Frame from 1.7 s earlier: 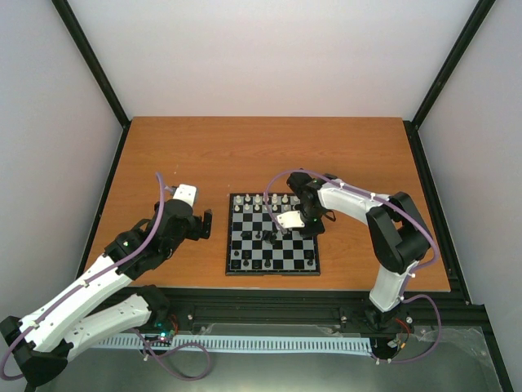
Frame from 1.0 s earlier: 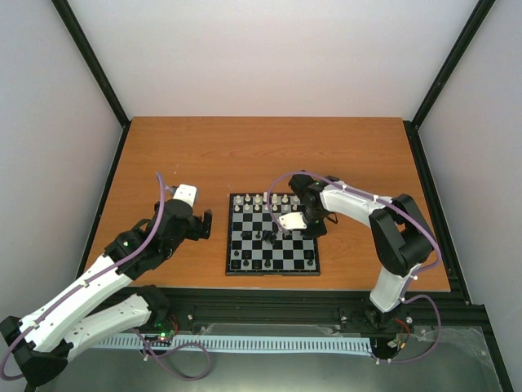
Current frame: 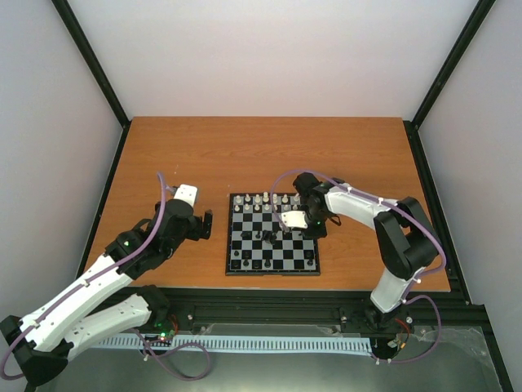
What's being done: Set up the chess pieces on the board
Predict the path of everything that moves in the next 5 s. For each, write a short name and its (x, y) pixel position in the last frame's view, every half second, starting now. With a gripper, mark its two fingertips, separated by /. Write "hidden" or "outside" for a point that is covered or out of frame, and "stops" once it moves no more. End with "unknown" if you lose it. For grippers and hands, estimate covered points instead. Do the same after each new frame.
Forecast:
black chess pawn: (303, 233) (293, 228) (283, 223) (275, 219) (275, 219) (275, 219) (271, 225) (257, 247) (257, 254) stops
left gripper: (210, 210)/(207, 222) (232, 211)/(230, 220) (254, 212)/(252, 219) (274, 212)/(273, 217) (276, 215)/(275, 219) (276, 216)/(276, 219) (272, 223)/(271, 226) (259, 245)/(255, 249) (259, 253)/(254, 256) stops
right gripper: (302, 231)/(303, 235) (292, 226)/(294, 230) (283, 221)/(285, 226) (275, 217)/(277, 221) (275, 217)/(277, 221) (277, 216)/(278, 223) (286, 215)/(287, 226) (305, 219)/(307, 224) stops

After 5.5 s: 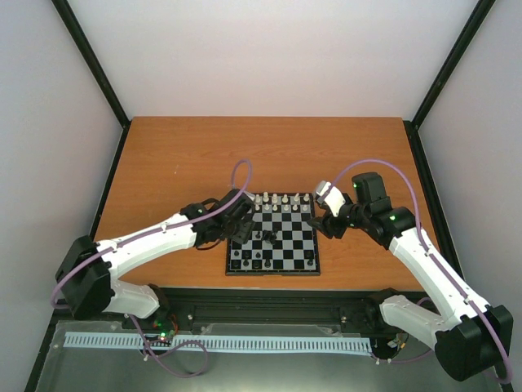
black chess piece: hidden (245, 234) (245, 234) (245, 234) (245, 234) (245, 234) (246, 234) (260, 231) (285, 215) (286, 211) (286, 211)
left gripper: (249, 236)/(243, 242) (243, 220)/(239, 235) (205, 208)/(203, 224) (200, 207)/(199, 222) (199, 207)/(199, 222) (200, 207)/(199, 223) (200, 207)/(200, 223) (208, 207)/(205, 221) (250, 204)/(246, 212) (276, 202)/(275, 207) (289, 207)/(288, 211)
right gripper: (308, 220)/(311, 224) (301, 217)/(304, 223) (263, 220)/(269, 227) (247, 230)/(250, 236) (243, 232)/(246, 237) (243, 233)/(247, 237) (244, 233)/(248, 237) (259, 229)/(262, 233) (284, 213)/(286, 217) (286, 209)/(287, 213) (286, 209)/(287, 213)

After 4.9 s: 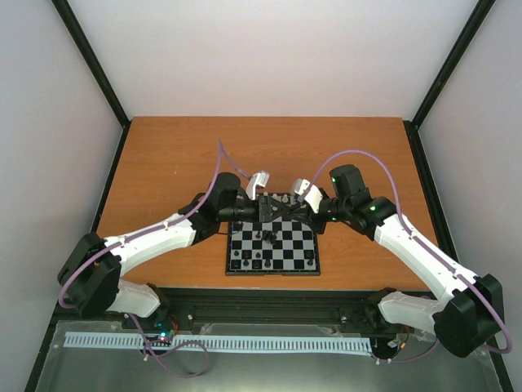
black chess piece: (286, 211) (286, 211) hidden hidden hidden hidden hidden hidden hidden (299, 264) (299, 264)
left gripper: (289, 207)/(288, 212) (289, 207)/(289, 211) (289, 221)/(287, 224) (290, 240)/(286, 243) (292, 259)/(287, 261) (298, 262)/(293, 265) (301, 263)/(295, 267) (301, 262)/(295, 266) (292, 249)/(286, 255) (264, 213)/(258, 226) (227, 198)/(225, 215)
right gripper: (286, 209)/(287, 213) (287, 208)/(287, 215) (295, 204)/(295, 213) (305, 198)/(307, 207) (314, 194)/(317, 201) (314, 194)/(317, 201) (313, 194)/(317, 201) (313, 194)/(316, 201) (310, 197)/(314, 204) (301, 207)/(305, 213) (282, 218)/(287, 224)

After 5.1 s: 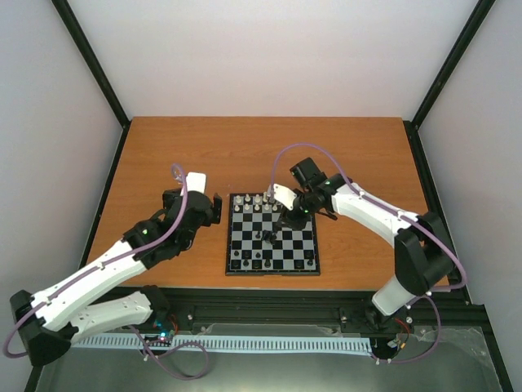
black chess pawn: (276, 227) (276, 227) (276, 227) (276, 227) (277, 227) (287, 230) (295, 246) (297, 253) stops
left gripper: (218, 194)/(216, 212) (225, 200)/(222, 216) (228, 203)/(225, 218) stops
right gripper: (277, 221)/(282, 227) (274, 223)/(279, 228) (273, 224)/(277, 229) (274, 225)/(277, 229) (275, 225)/(278, 229) (285, 228)/(289, 232) (293, 244)/(296, 248) (295, 250)/(299, 253) (294, 249)/(299, 253) (283, 235)/(288, 240) (273, 232)/(278, 236)

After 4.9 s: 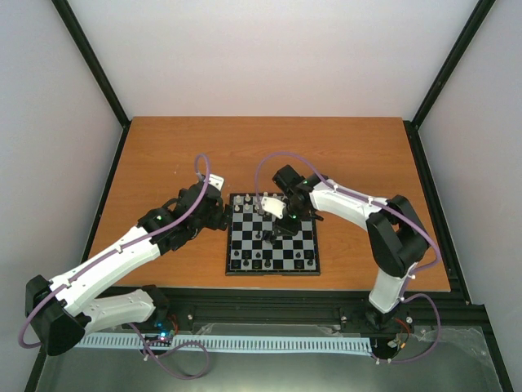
black chess pawn: (274, 236) (274, 235) (276, 233) (285, 237) (289, 251) stops
left gripper: (231, 205)/(228, 220) (231, 205)/(228, 220) (231, 205)/(228, 220) (231, 205)/(228, 220) (231, 205)/(228, 220) (231, 205)/(228, 220) (234, 210)/(230, 224) (250, 226)/(244, 235) (262, 235)/(255, 241) (263, 235)/(256, 238) (261, 234)/(257, 237)
right gripper: (273, 232)/(278, 236) (272, 233)/(276, 236) (274, 232)/(277, 235) (284, 235)/(287, 238) (288, 250)/(291, 253) (286, 251)/(290, 255) (290, 242)/(295, 246) (299, 230)/(304, 235) (303, 225)/(308, 229) stops

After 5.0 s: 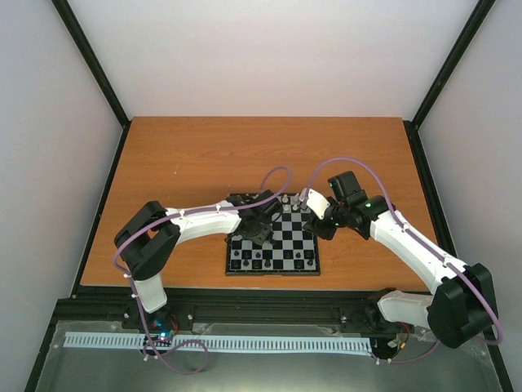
black chess pawn: hidden hidden hidden (267, 234) (269, 233) (270, 233) (270, 232) (274, 231) (284, 227) (269, 239) (265, 247)
left gripper: (261, 234)/(257, 237) (261, 234)/(257, 237) (257, 237)/(253, 240) (263, 233)/(262, 238) (269, 231)/(269, 235) (270, 232)/(269, 236) (270, 232)/(270, 238) (266, 231)/(265, 239) (255, 227)/(251, 237) (233, 216)/(231, 231) (231, 217)/(228, 232)
right gripper: (303, 226)/(308, 231) (303, 226)/(308, 231) (303, 225)/(308, 230) (291, 219)/(295, 225) (278, 221)/(281, 227) (271, 227)/(274, 231) (269, 229)/(272, 233) (273, 228)/(276, 232) (283, 226)/(286, 229) (267, 237)/(270, 240) (263, 245)/(267, 248)

